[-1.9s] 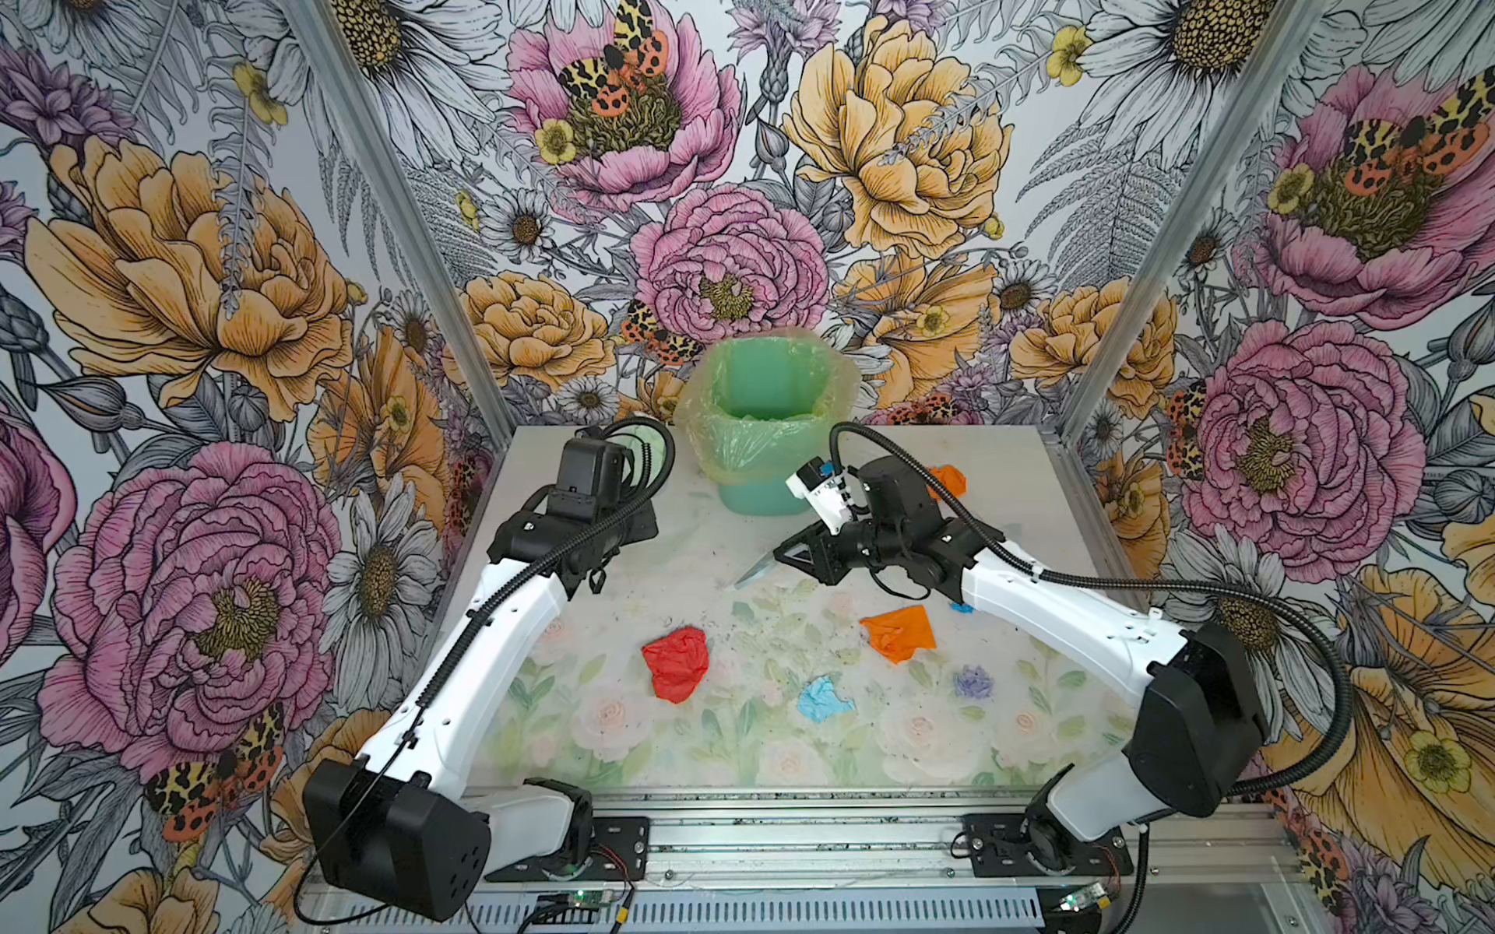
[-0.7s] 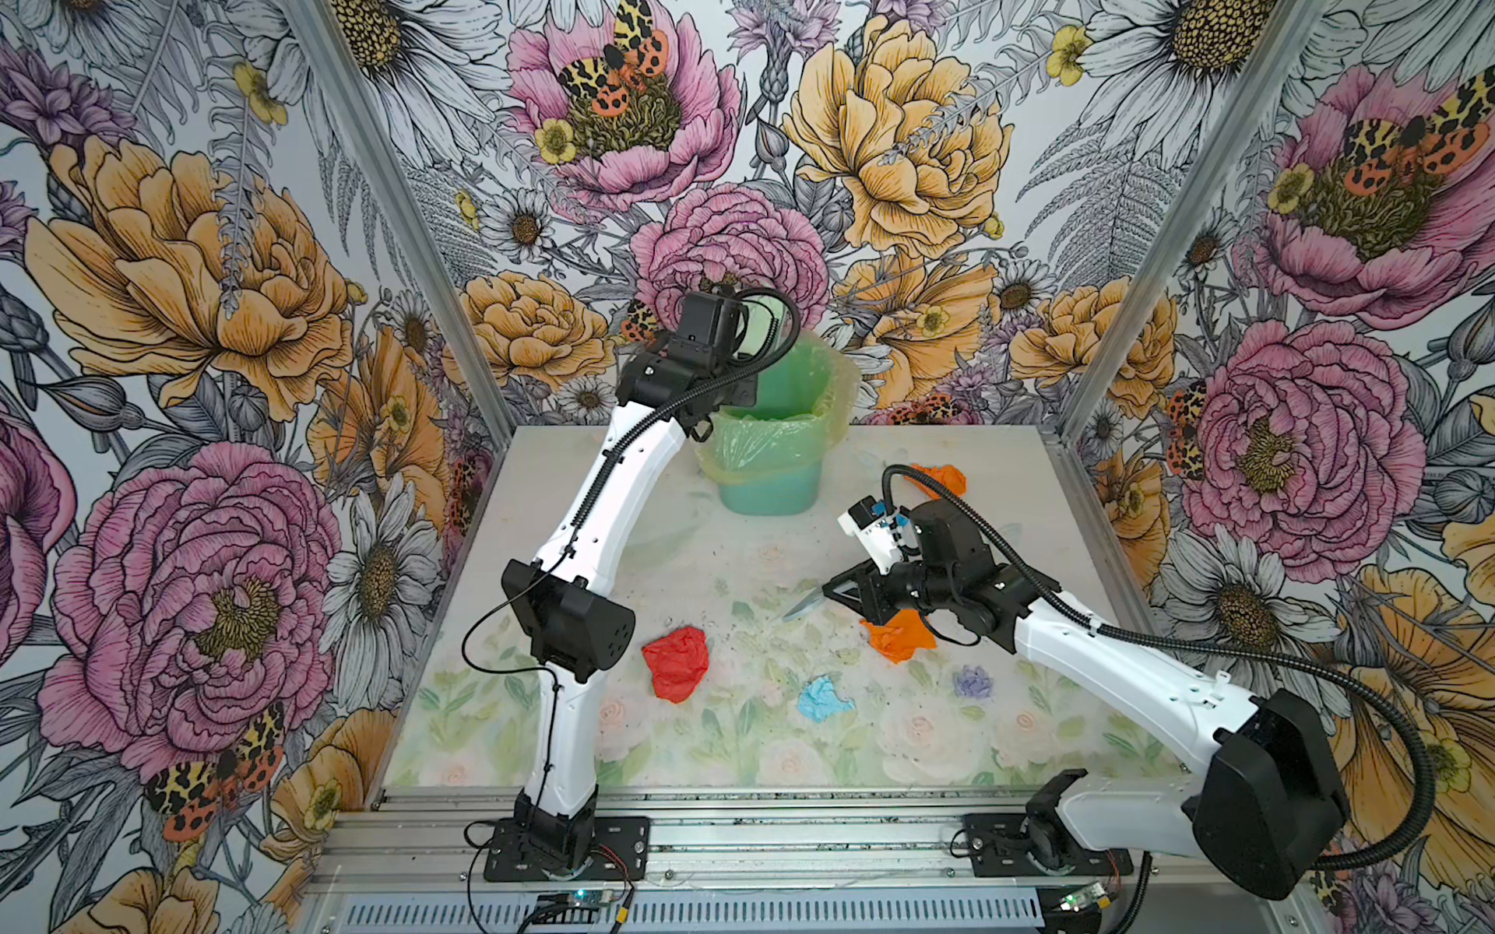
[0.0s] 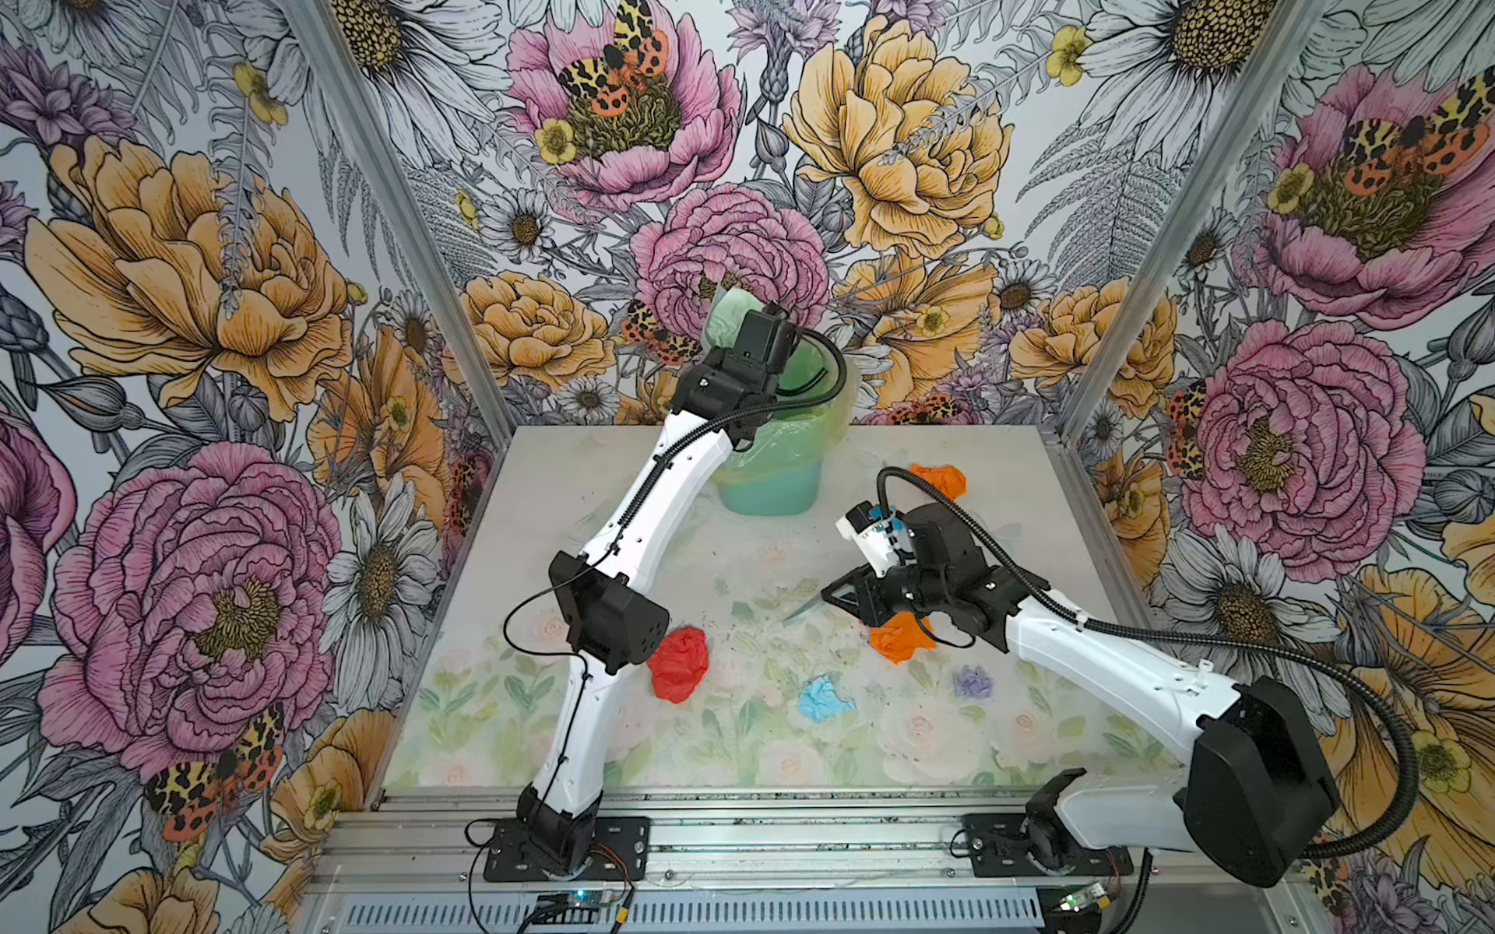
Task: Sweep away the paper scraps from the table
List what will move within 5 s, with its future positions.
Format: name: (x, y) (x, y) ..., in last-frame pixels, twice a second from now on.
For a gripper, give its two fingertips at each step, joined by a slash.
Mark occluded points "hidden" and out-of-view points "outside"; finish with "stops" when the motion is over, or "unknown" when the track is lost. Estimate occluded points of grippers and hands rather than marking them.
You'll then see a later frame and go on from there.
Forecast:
grey-green dustpan: (740, 325) (740, 330) (739, 335) (738, 339) (735, 338) (727, 315) (692, 294) (639, 373) (610, 441) (634, 476) (665, 523)
small hand brush: (813, 602) (809, 602) (805, 602) (799, 603) (791, 604) (789, 601) (778, 600) (739, 618) (693, 653) (722, 612) (767, 574)
red paper scrap: (675, 663) (675, 663) (675, 663) (675, 663) (675, 663) (675, 663) (675, 663) (674, 663) (674, 652) (706, 605) (736, 592)
left gripper: (745, 362)/(757, 367) (748, 364)/(760, 369) (752, 367)/(763, 372) (754, 369)/(765, 374) (747, 367)/(759, 371) (728, 350)/(740, 354) (686, 338)/(697, 340) (635, 413)/(647, 416) (601, 475)/(613, 478) (618, 505)/(630, 507) (647, 549)/(659, 555)
right gripper: (820, 591)/(825, 600) (816, 590)/(820, 599) (812, 589)/(816, 598) (806, 589)/(811, 598) (798, 590)/(803, 600) (794, 587)/(798, 597) (785, 586)/(789, 595) (745, 606)/(747, 615) (704, 639)/(706, 648) (732, 600)/(734, 610) (778, 565)/(781, 574)

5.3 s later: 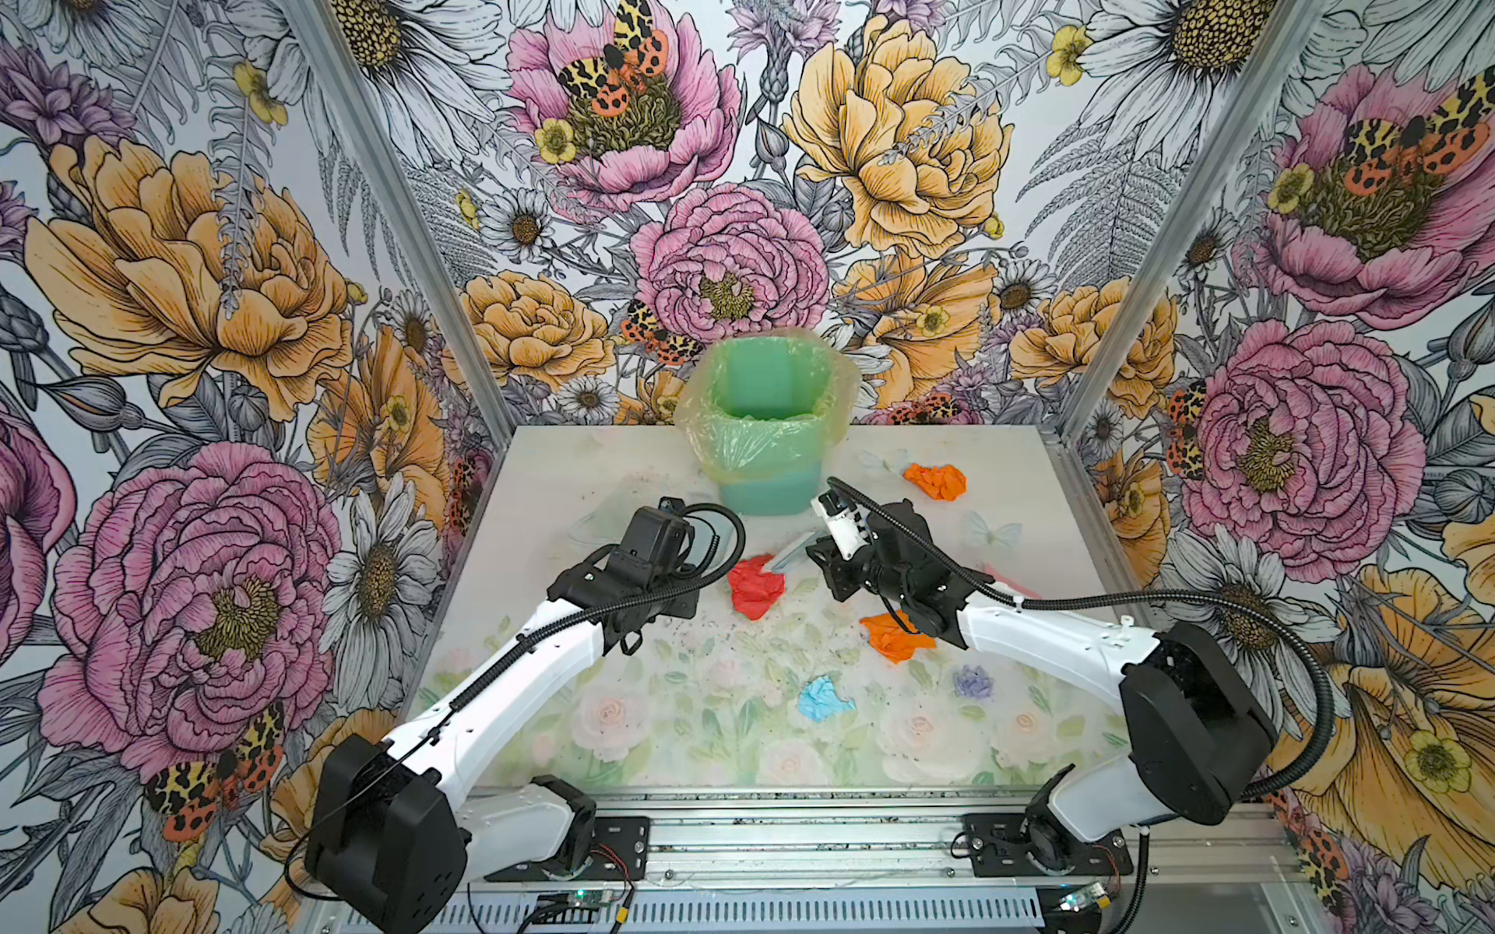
grey-green dustpan: (684, 551) (704, 585) (724, 617) (743, 636) (745, 631) (745, 629) (741, 628) (738, 626) (741, 616) (762, 567) (787, 486)
small hand brush: (794, 551) (807, 542) (817, 538) (818, 532) (810, 532) (790, 559) (783, 592) (788, 612) (827, 571) (881, 523) (890, 523)
red paper scrap: (755, 586) (756, 584) (755, 580) (755, 579) (755, 577) (755, 575) (750, 590) (749, 615) (754, 612) (773, 560) (801, 479)
left gripper: (666, 577)/(677, 584) (682, 609)/(693, 617) (701, 639)/(710, 648) (718, 656)/(728, 665) (723, 654)/(734, 661) (726, 652)/(738, 659) (722, 651)/(734, 658) (721, 650)/(733, 657) (722, 643)/(733, 650) (738, 600)/(750, 607) (759, 528)/(771, 535)
right gripper: (806, 544)/(811, 553) (819, 533)/(824, 543) (827, 529)/(832, 540) (827, 523)/(832, 535) (817, 523)/(822, 535) (800, 545)/(805, 557) (793, 582)/(798, 592) (799, 605)/(804, 614) (837, 564)/(842, 574) (890, 521)/(895, 532) (911, 516)/(916, 528)

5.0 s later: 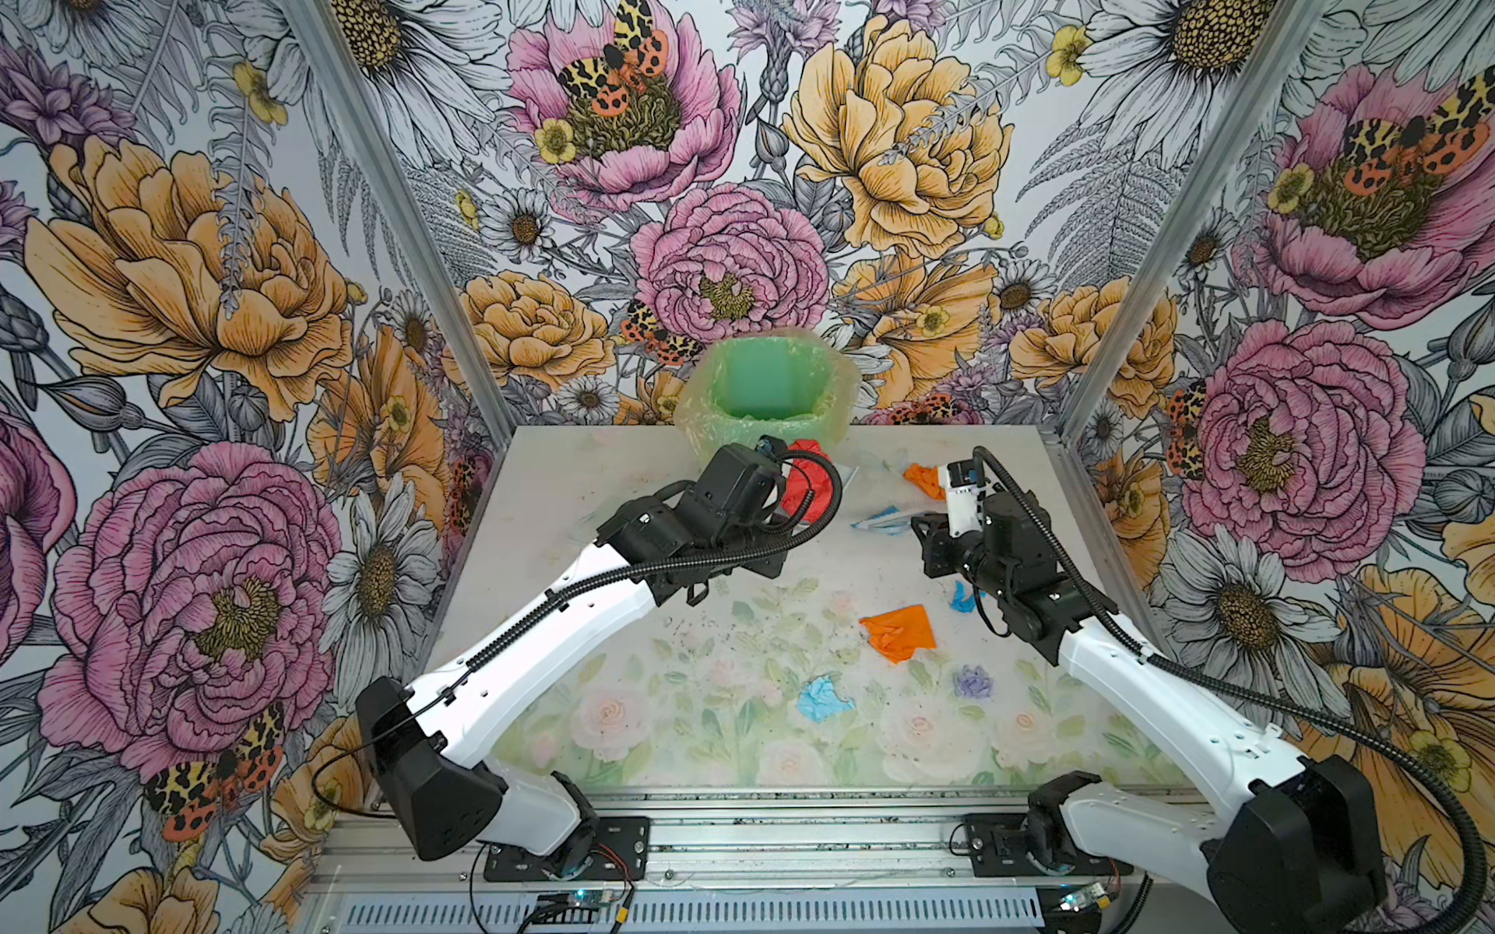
grey-green dustpan: (787, 486) (785, 404) (799, 376) (807, 360) (811, 334) (803, 324) (796, 310) (791, 307) (791, 313) (783, 332) (768, 377)
small hand brush: (890, 523) (895, 525) (892, 542) (890, 544) (890, 544) (888, 546) (888, 546) (888, 546) (886, 552) (850, 570) (836, 625)
red paper scrap: (801, 479) (797, 397) (800, 369) (803, 353) (804, 334) (793, 328) (778, 313) hidden hidden hidden hidden
left gripper: (759, 528)/(771, 535) (759, 444)/(771, 451) (778, 407)/(787, 416) (794, 387)/(801, 396) (804, 369)/(806, 378) (797, 368)/(799, 377) (796, 350)/(799, 359) (793, 344)/(795, 358) (792, 353)/(794, 365) (781, 372)/(785, 383) (759, 416)/(766, 427)
right gripper: (911, 516)/(916, 528) (909, 521)/(913, 532) (904, 537)/(908, 546) (902, 537)/(907, 546) (902, 537)/(906, 546) (899, 539)/(904, 549) (899, 539)/(904, 549) (899, 539)/(904, 549) (897, 543)/(902, 552) (863, 555)/(866, 565) (849, 600)/(853, 609)

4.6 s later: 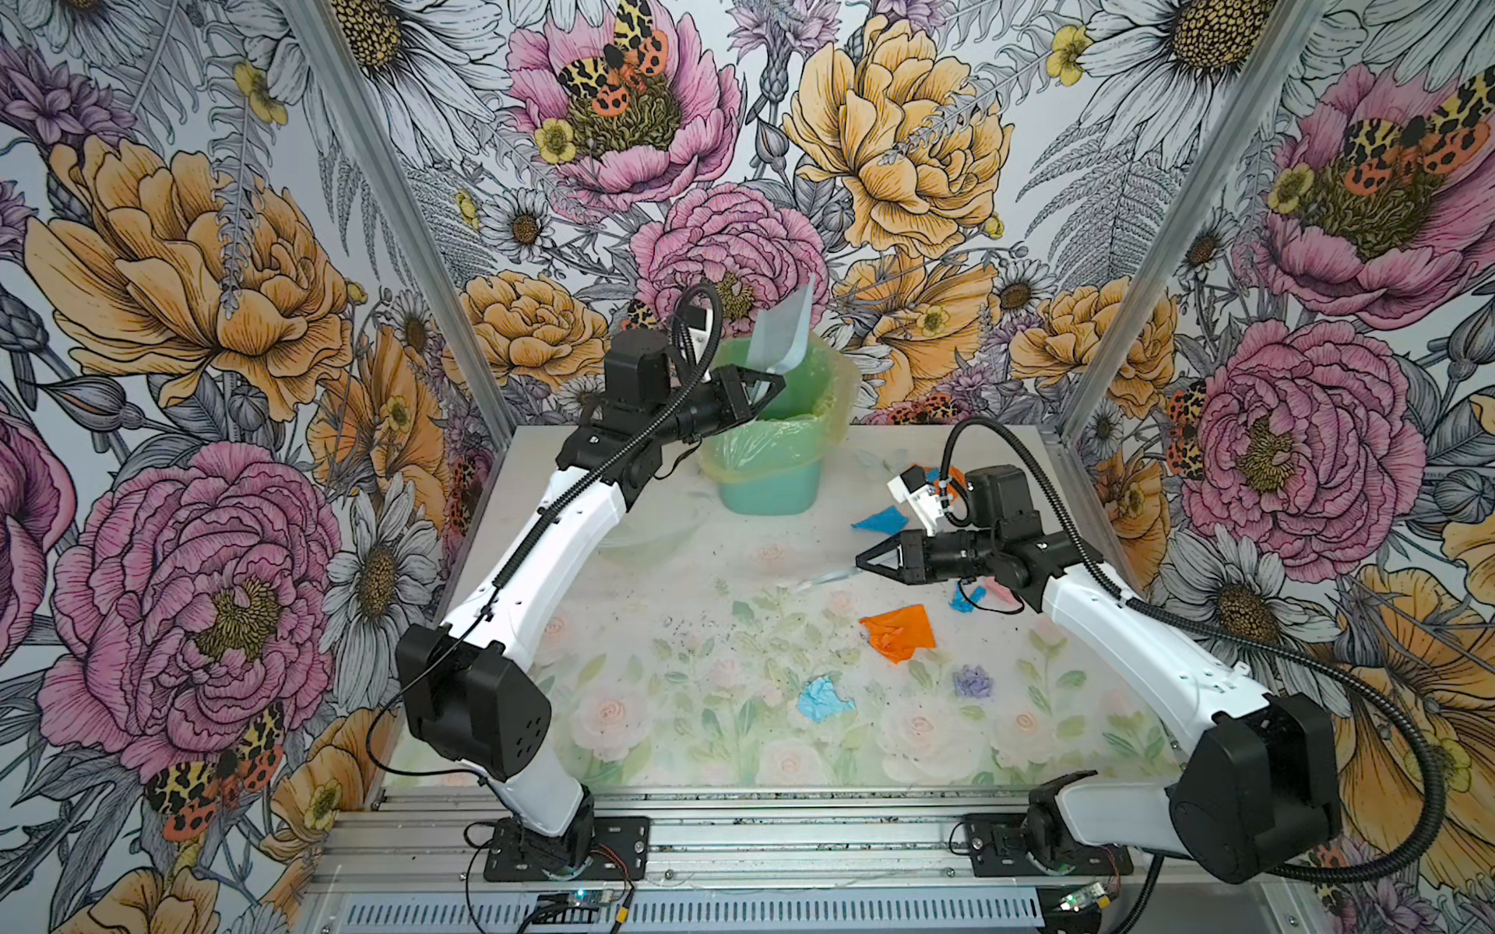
grey-green dustpan: (780, 336) (765, 387) (750, 438) (738, 476) (747, 542) (745, 584) (734, 591) (730, 594) (733, 599) (743, 607) (757, 624)
small hand brush: (841, 574) (835, 637) (828, 700) (825, 619) (850, 570) (860, 553) (827, 603) (817, 629) (823, 604) (836, 562) (847, 539)
light blue paper scrap: (822, 698) (822, 696) (822, 694) (804, 637) (804, 633) (804, 633) (804, 633) (804, 631) (797, 621) (788, 611) (784, 615)
left gripper: (778, 376)/(782, 388) (754, 426)/(761, 436) (731, 476)/(740, 485) (713, 511)/(722, 521) (722, 574)/(731, 584) (720, 609)/(729, 619) (706, 619)/(715, 629) (702, 623)/(711, 632) (705, 627)/(714, 636) (715, 634)/(725, 644) (731, 648)/(741, 658)
right gripper: (855, 558)/(857, 567) (848, 610)/(852, 619) (840, 662)/(847, 671) (832, 588)/(839, 598) (860, 551)/(864, 560) (878, 539)/(883, 549) (843, 582)/(849, 591) (825, 608)/(832, 616) (831, 582)/(838, 590) (851, 541)/(857, 551) (864, 526)/(868, 536)

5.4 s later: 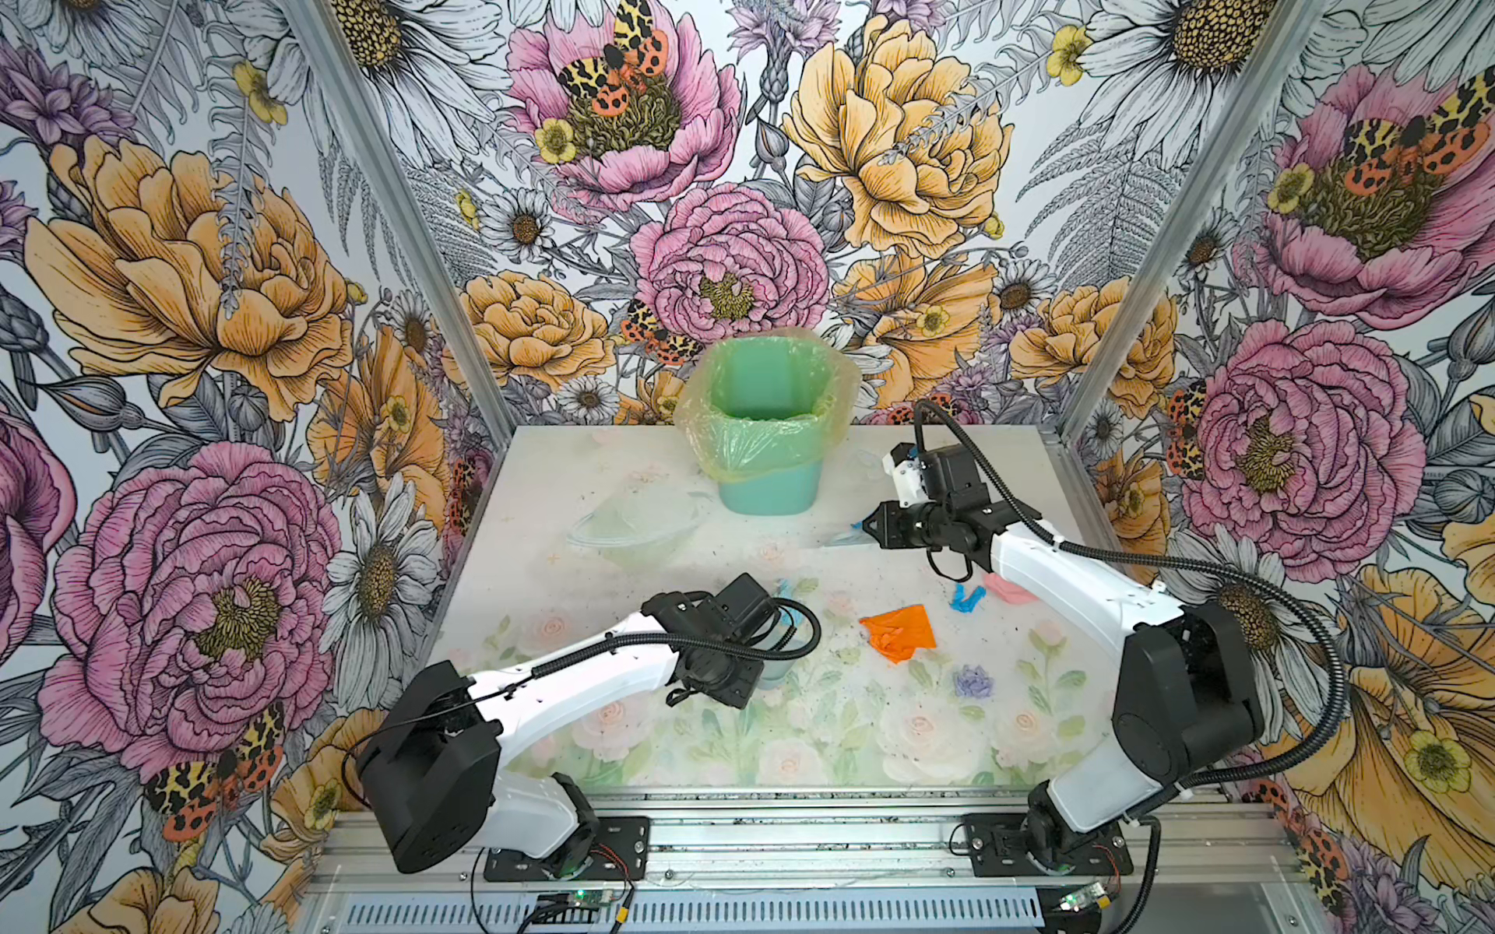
grey-green dustpan: (764, 640) (770, 645) (773, 646) (773, 644) (772, 638) (779, 610) (787, 582) (788, 526) (774, 440) (788, 393) (790, 364)
small hand brush: (846, 537) (825, 563) (810, 581) (806, 597) (808, 619) (840, 603) (871, 587) (890, 577) (888, 585) (888, 593) (888, 598)
light blue paper scrap: (782, 619) (779, 624) (778, 626) (778, 634) (784, 649) (792, 617) (800, 584) (800, 530) (790, 449) (787, 400) (783, 372)
left gripper: (738, 658)/(747, 668) (746, 660)/(755, 669) (750, 660)/(759, 670) (750, 658)/(759, 668) (748, 655)/(758, 665) (755, 632)/(764, 641) (762, 609)/(771, 618) (760, 562)/(770, 571) (751, 482)/(760, 491) (765, 426)/(775, 436) (777, 392)/(784, 402)
right gripper: (862, 523)/(867, 532) (840, 544)/(844, 553) (824, 560)/(829, 570) (818, 579)/(825, 588) (822, 605)/(829, 614) (854, 589)/(861, 598) (887, 573)/(892, 583) (909, 563)/(913, 572) (906, 569)/(911, 579) (906, 578)/(911, 588) (906, 581)/(911, 591)

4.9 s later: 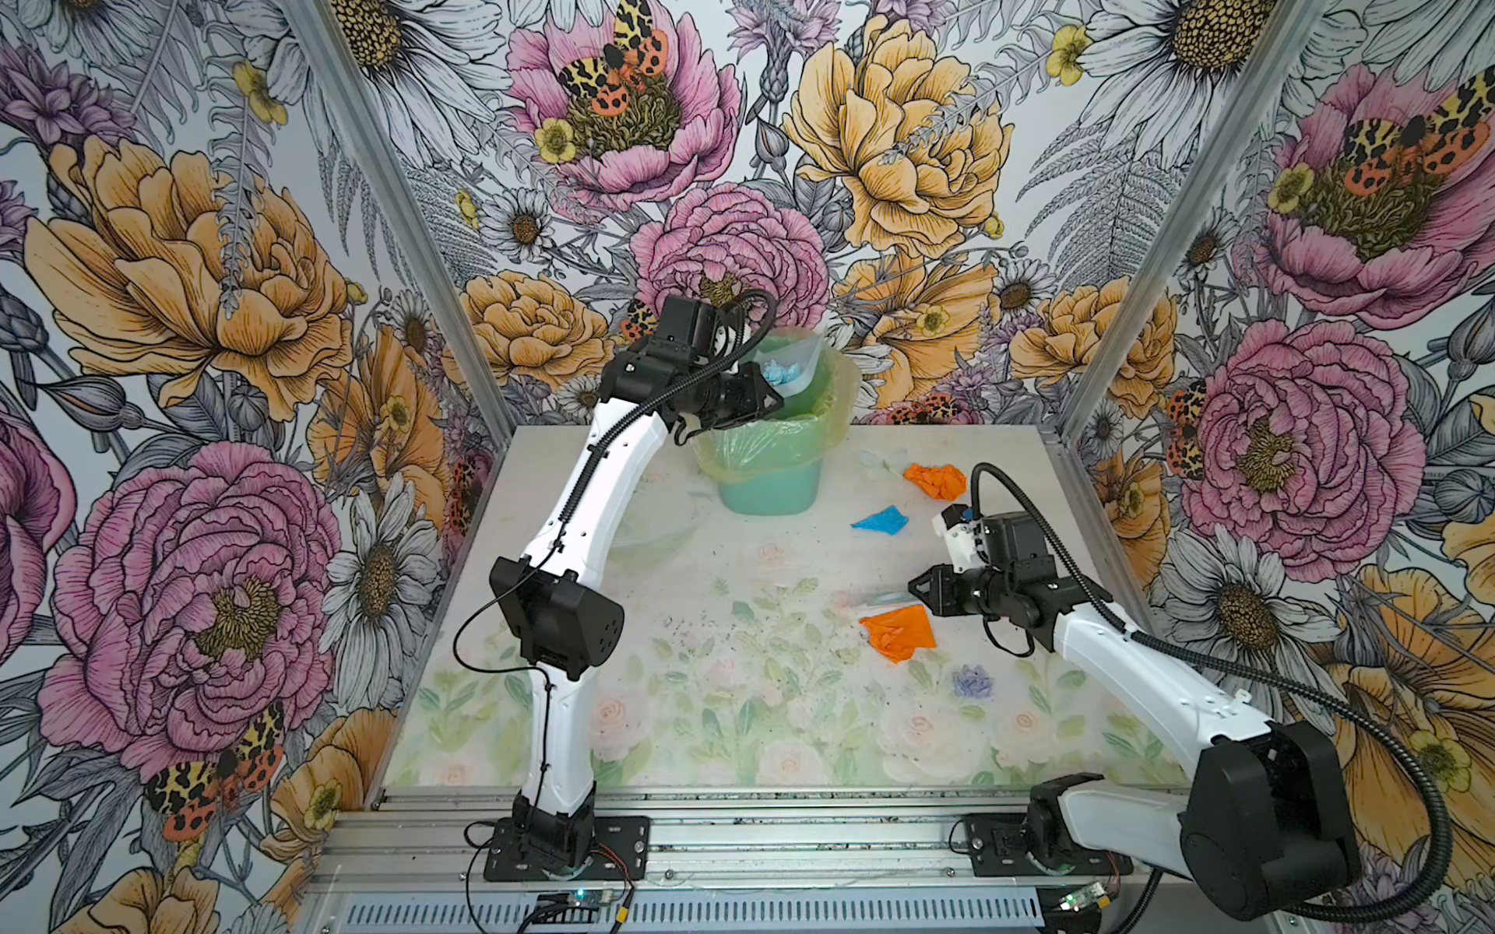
grey-green dustpan: (790, 367) (797, 348) (815, 334) (804, 320) (804, 304) (792, 294) (788, 309) (813, 339) (810, 388) (815, 474) (806, 521)
small hand brush: (888, 598) (888, 598) (888, 595) (888, 595) (888, 595) (888, 593) (890, 593) (899, 610) (912, 634) (895, 588) (878, 570)
light blue paper scrap: (782, 374) (785, 360) (808, 348) (799, 339) (797, 325) hidden hidden hidden hidden hidden hidden
orange paper scrap: (897, 633) (897, 633) (897, 633) (897, 633) (897, 633) (897, 633) (897, 633) (899, 635) (895, 619) (895, 579) (895, 560)
left gripper: (776, 395)/(782, 404) (790, 378)/(794, 388) (806, 369)/(808, 378) (799, 357)/(801, 367) (804, 343)/(806, 355) (792, 334)/(796, 345) (788, 348)/(790, 360) (810, 377)/(812, 387) (805, 424)/(808, 434) (796, 506)/(804, 517) (785, 551)/(794, 560)
right gripper: (906, 581)/(911, 591) (906, 581)/(911, 591) (909, 579)/(913, 588) (909, 579)/(913, 588) (911, 579)/(916, 588) (911, 579)/(916, 588) (911, 577)/(916, 587) (915, 588)/(919, 597) (921, 609)/(928, 618) (902, 565)/(909, 574) (892, 546)/(899, 556)

